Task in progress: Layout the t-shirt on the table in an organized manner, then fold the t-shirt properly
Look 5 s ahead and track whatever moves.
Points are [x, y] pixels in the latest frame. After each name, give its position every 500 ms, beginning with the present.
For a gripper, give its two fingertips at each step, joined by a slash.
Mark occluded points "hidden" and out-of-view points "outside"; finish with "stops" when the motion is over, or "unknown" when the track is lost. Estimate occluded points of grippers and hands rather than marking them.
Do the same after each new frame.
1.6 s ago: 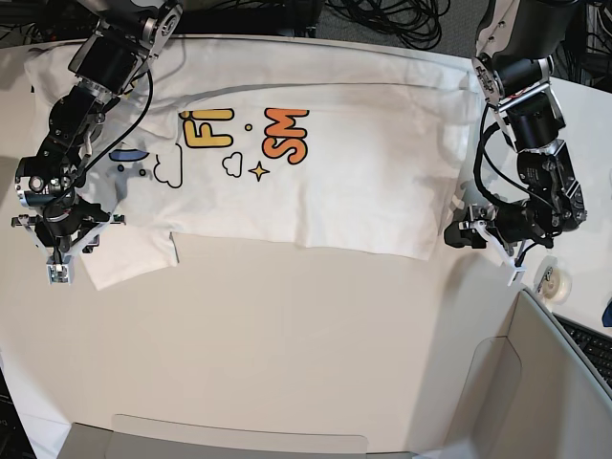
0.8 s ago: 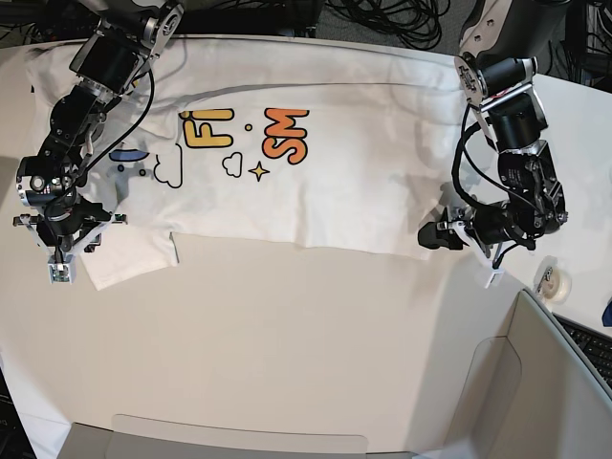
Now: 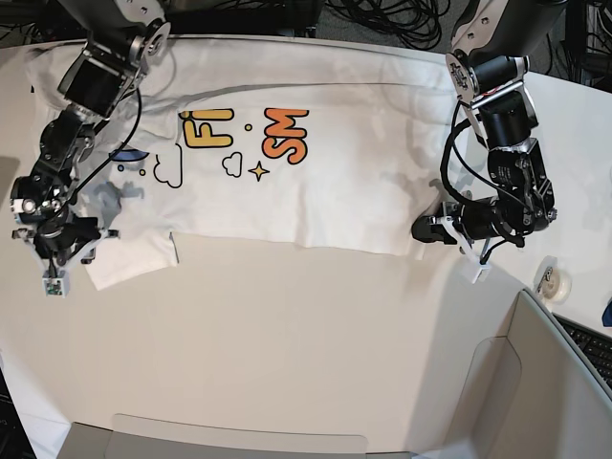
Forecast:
white printed t-shirt: [255, 147] [255, 147] [254, 147] [253, 146] [251, 140] [250, 126] [250, 111] [251, 107] stops
robot's left gripper: [413, 226]/[412, 226] [412, 226]/[411, 226] [405, 226]/[404, 226] [407, 229]/[406, 229] [436, 228]/[435, 227] [450, 198]/[449, 197] [446, 164]/[445, 164] [456, 151]/[442, 141] [474, 157]/[461, 147] [480, 168]/[466, 157] [474, 165]/[459, 154]
robot's right gripper: [91, 251]/[75, 250] [76, 250]/[59, 241] [109, 254]/[94, 246] [104, 243]/[103, 243] [73, 232]/[73, 232] [62, 193]/[61, 193] [65, 151]/[65, 151] [76, 136]/[61, 137] [55, 145]/[38, 147] [55, 174]/[38, 175] [58, 173]/[44, 169]

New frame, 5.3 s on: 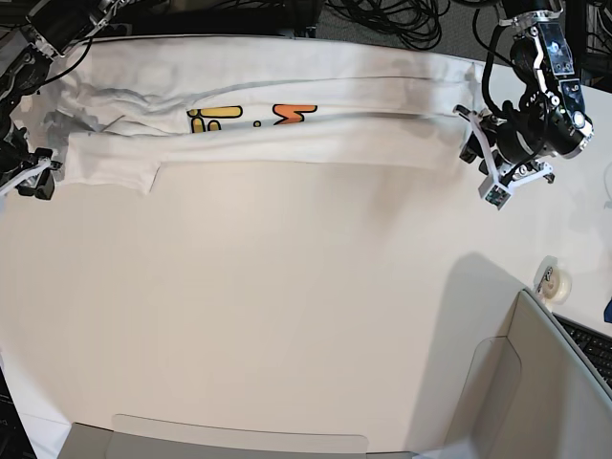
robot's left gripper: [473, 166]/[459, 155] [470, 165]/[455, 154] [469, 164]/[455, 153] [470, 164]/[455, 153] [469, 164]/[455, 153] [465, 163]/[450, 152] [464, 159]/[450, 148] [461, 152]/[446, 141] stops
robot's right gripper: [55, 189]/[41, 186] [79, 191]/[67, 187] [68, 190]/[55, 184] [71, 181]/[59, 175] [71, 168]/[69, 167] [54, 168]/[52, 168] [52, 157]/[49, 157] [60, 163]/[56, 163] [60, 162]/[56, 162] [63, 161]/[53, 161] [65, 162]/[57, 160]

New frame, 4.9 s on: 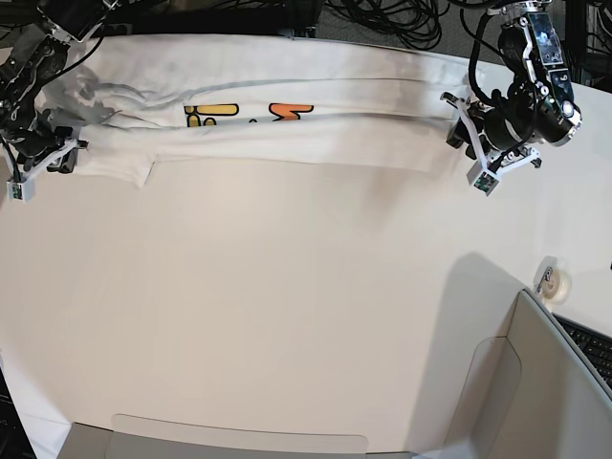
robot's left gripper: [460, 151]/[446, 140] [460, 151]/[446, 140] [460, 151]/[446, 140] [460, 150]/[446, 140] [460, 150]/[446, 140] [459, 150]/[445, 140] [459, 147]/[444, 137] [459, 147]/[444, 137] [459, 147]/[445, 137] [458, 147]/[444, 136] [448, 145]/[433, 135]
robot's right gripper: [75, 162]/[66, 161] [49, 155]/[41, 152] [61, 162]/[51, 157] [65, 155]/[59, 148] [52, 161]/[47, 155] [51, 150]/[47, 143] [65, 146]/[62, 139] [69, 139]/[66, 132] [82, 157]/[82, 156] [99, 176]/[97, 176] [78, 142]/[77, 142]

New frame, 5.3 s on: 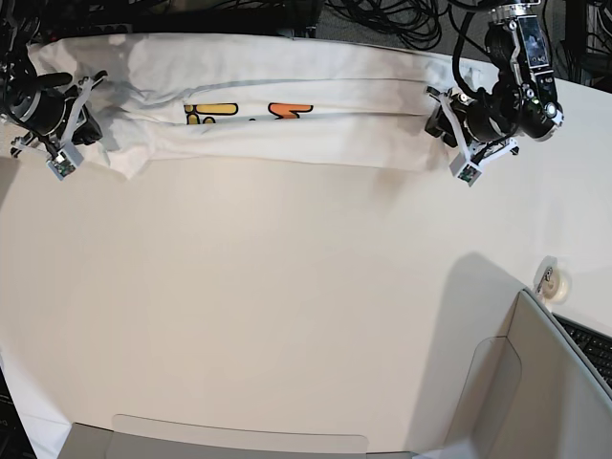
robot's right gripper: [97, 129]/[96, 130] [112, 112]/[109, 115] [137, 128]/[120, 147] [100, 180]/[99, 180] [80, 157]/[79, 157] [72, 139]/[72, 139] [96, 164]/[95, 164] [111, 171]/[94, 173] [110, 148]/[93, 151] [102, 138]/[94, 140] [109, 130]/[108, 131]

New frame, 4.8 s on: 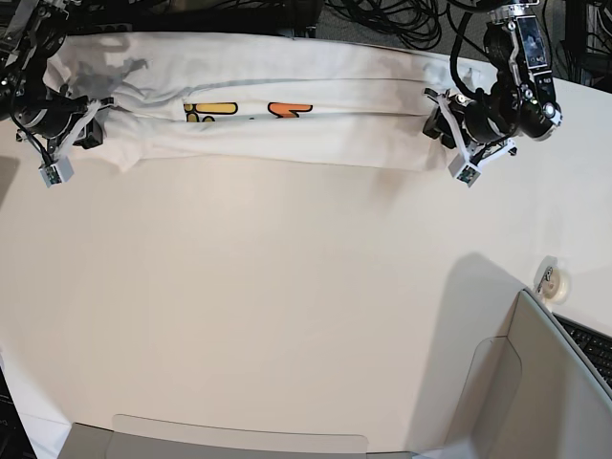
robot's left gripper: [437, 138]/[423, 128] [433, 137]/[420, 128] [429, 144]/[416, 136] [428, 145]/[415, 137] [428, 146]/[415, 138] [428, 149]/[415, 141] stops
robot's right gripper: [102, 134]/[101, 134] [166, 93]/[165, 94] [171, 75]/[170, 75] [89, 150]/[89, 150] [90, 151]/[90, 151] [147, 148]/[147, 148] [162, 128]/[161, 128] [111, 164]/[111, 164] [177, 137]/[176, 137] [107, 167]/[107, 167] [131, 141]/[130, 141]

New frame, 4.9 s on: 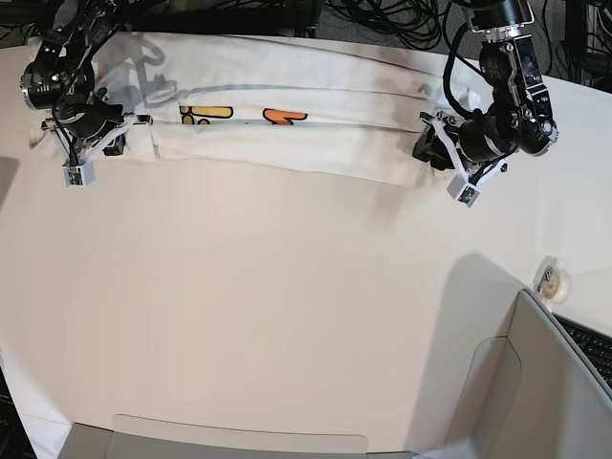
white printed t-shirt: [241, 105] [241, 105] [261, 107] [276, 109] [273, 109] [273, 109] [273, 109] [273, 109] [272, 109] [268, 109] [251, 105]
robot's left gripper: [428, 151]/[414, 143] [428, 151]/[414, 143] [430, 154]/[417, 146] [463, 159]/[444, 151] [465, 162]/[443, 153] [516, 177]/[492, 173] [510, 141]/[491, 143] [503, 144]/[483, 146] [473, 139]/[453, 137] [461, 135]/[450, 133] [435, 132]/[432, 130]
robot's right gripper: [122, 143]/[122, 143] [172, 112]/[171, 112] [184, 119]/[183, 119] [154, 132]/[154, 132] stops

